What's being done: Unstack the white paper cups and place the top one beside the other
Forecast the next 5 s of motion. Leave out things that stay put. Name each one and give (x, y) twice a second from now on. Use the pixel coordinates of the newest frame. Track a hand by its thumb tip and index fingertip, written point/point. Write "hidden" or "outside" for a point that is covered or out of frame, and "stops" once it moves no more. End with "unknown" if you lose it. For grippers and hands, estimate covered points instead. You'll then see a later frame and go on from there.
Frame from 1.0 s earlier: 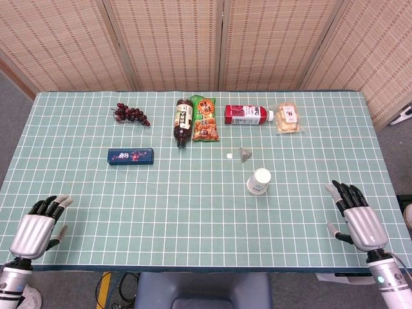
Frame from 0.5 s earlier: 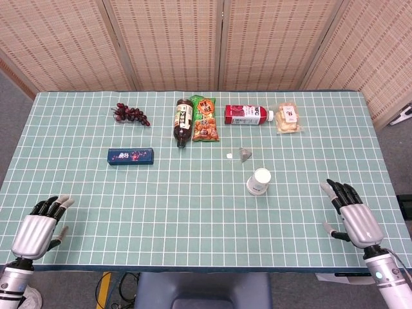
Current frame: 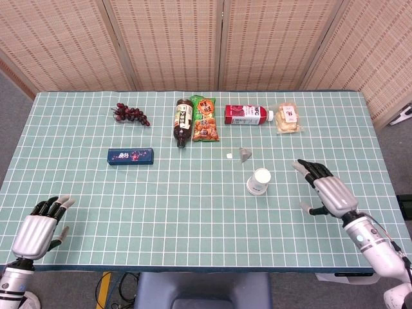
white paper cup: (259, 181) (259, 181) (259, 181) (259, 181) (259, 181) (259, 181) (258, 180) (261, 175) (279, 167) (293, 174) (290, 183)
right robot hand: (301, 204)/(293, 164) (280, 192)/(270, 158) (269, 189)/(261, 159) (267, 188)/(260, 161) (264, 186)/(258, 161) (262, 185)/(256, 163) (262, 184)/(256, 167) (266, 181)/(259, 162) (286, 174)/(279, 152) (298, 180)/(293, 159) (294, 186)/(288, 169)

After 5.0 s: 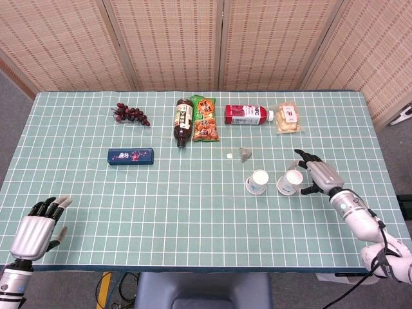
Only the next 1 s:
right robot hand: (294, 186)/(288, 169) (292, 186)/(285, 162) (296, 189)/(291, 152)

